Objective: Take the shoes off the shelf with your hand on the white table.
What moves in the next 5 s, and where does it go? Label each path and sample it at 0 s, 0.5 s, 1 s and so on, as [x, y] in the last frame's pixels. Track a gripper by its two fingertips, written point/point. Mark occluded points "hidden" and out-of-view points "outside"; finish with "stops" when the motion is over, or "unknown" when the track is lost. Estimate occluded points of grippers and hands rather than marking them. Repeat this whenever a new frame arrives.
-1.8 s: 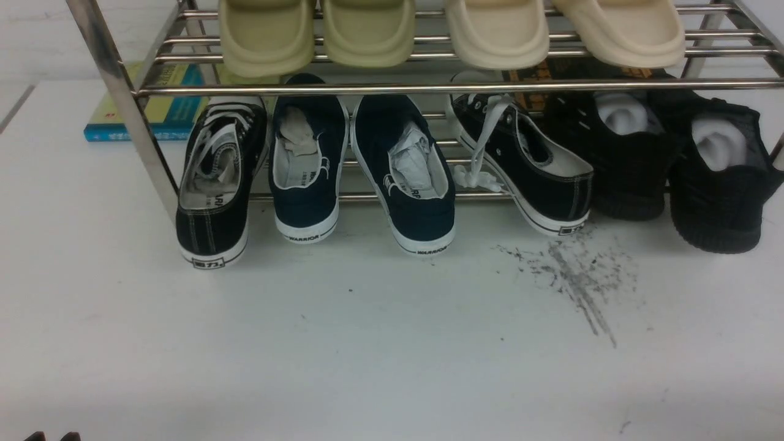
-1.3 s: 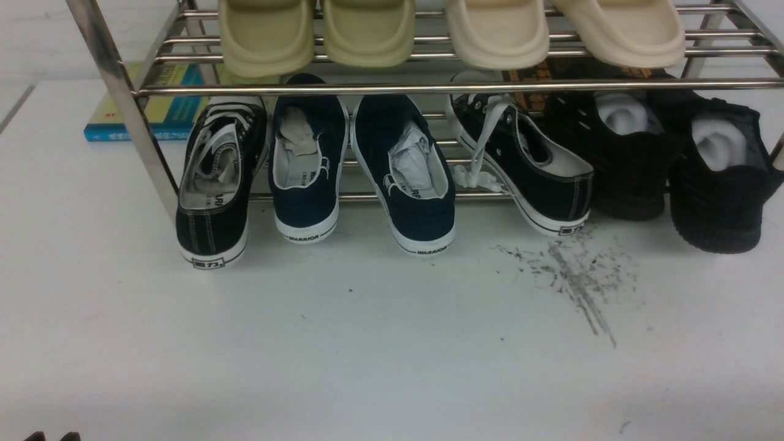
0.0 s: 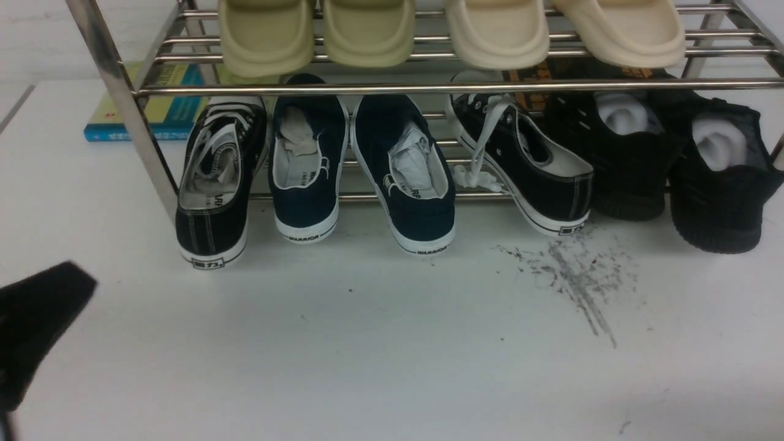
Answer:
navy slip-on shoe with white stuffing: [404, 169] [404, 169] [404, 169] [404, 169] [404, 169] [418, 170] [462, 212] [388, 360] [402, 364] [392, 359] [390, 358]
robot's left gripper: [71, 278]/[71, 278] [245, 280]/[246, 280] [360, 183]/[395, 172] [380, 173]/[419, 163] [378, 170]/[414, 160] [393, 159]/[397, 158] [423, 183]/[428, 183] [349, 330]/[354, 329] [374, 401]/[379, 400] [347, 400]/[387, 391] [273, 231]/[325, 221]

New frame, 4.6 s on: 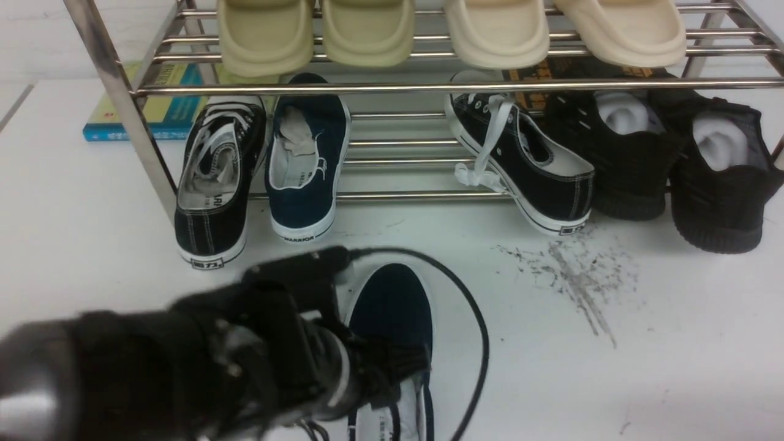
navy slip-on shoe with beige stuffing: [307, 159] [307, 159] [307, 159] [304, 160] [303, 162] [336, 181] [398, 225] [472, 327] [495, 343] [498, 348] [498, 349]
robot's left gripper: [334, 390]/[384, 380] [269, 192]/[293, 188] [321, 178]/[331, 177] [302, 162]/[349, 167] [299, 176]/[344, 183] [334, 192]/[338, 193] [435, 235]/[439, 236] [514, 326]/[518, 326] [550, 377]/[555, 377] [545, 398]/[551, 398] [544, 419]/[584, 425]

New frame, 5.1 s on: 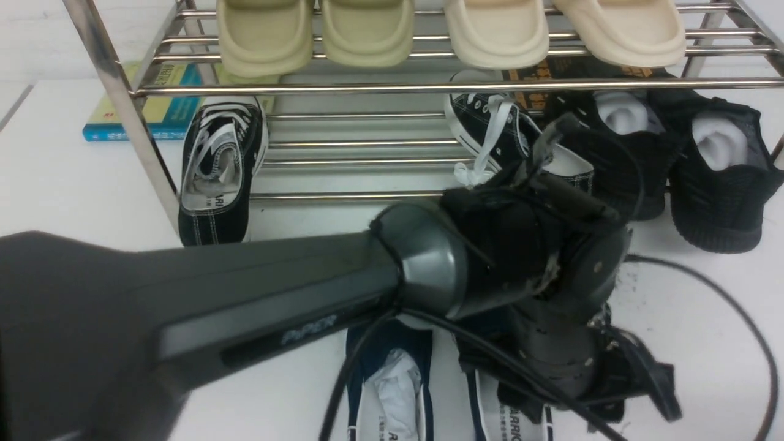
robot's left gripper: [546, 415]/[595, 423] [460, 177]/[481, 187] [247, 364]/[247, 364] [332, 435]/[333, 436] outside outside [12, 435]/[18, 434] outside outside outside outside

